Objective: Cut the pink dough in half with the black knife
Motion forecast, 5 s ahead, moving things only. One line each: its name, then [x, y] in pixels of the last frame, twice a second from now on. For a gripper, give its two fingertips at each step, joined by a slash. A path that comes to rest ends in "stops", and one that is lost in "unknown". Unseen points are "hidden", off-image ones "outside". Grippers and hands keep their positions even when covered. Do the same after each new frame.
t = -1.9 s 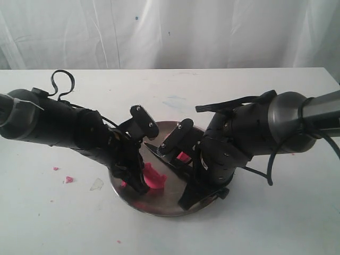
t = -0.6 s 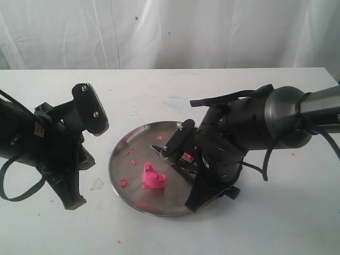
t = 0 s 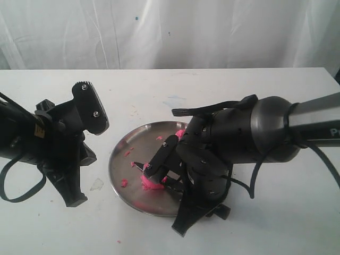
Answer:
black knife: [181, 189] [175, 191] [175, 184] [232, 129] [219, 142] [212, 147] [209, 152] [208, 155] stops
small pink dough piece: [152, 177] [146, 180] stops
large pink dough piece: [189, 142] [189, 142] [187, 142] [187, 142] [187, 142] [184, 142] [182, 143] stops
robot's left gripper: [90, 158]/[92, 160] [91, 158]/[92, 160] [91, 158]/[92, 160] [91, 158]/[92, 160] [91, 157]/[92, 160] [91, 157]/[92, 160] [91, 157]/[92, 160] [91, 157]/[92, 159] [91, 157]/[92, 159] [87, 163]/[88, 165] [86, 163]/[87, 165]
robot's right gripper: [203, 212]/[211, 200] [195, 216]/[203, 204] [195, 205]/[202, 193] [232, 140]/[243, 133] [219, 161]/[230, 155] [213, 164]/[225, 159] [209, 170]/[221, 165] [196, 169]/[218, 159] [311, 110]/outside outside [289, 144]/[289, 144]

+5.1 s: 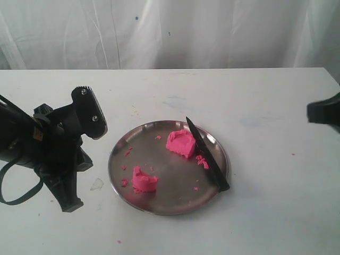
robot's left gripper: [86, 163]/[87, 165] [87, 163]/[88, 165] [87, 162]/[88, 165] [89, 160]/[90, 162] [91, 158]/[92, 160] [86, 148]/[88, 150] outside outside outside outside outside
robot's right gripper: [303, 120]/[303, 120] outside outside outside outside stops

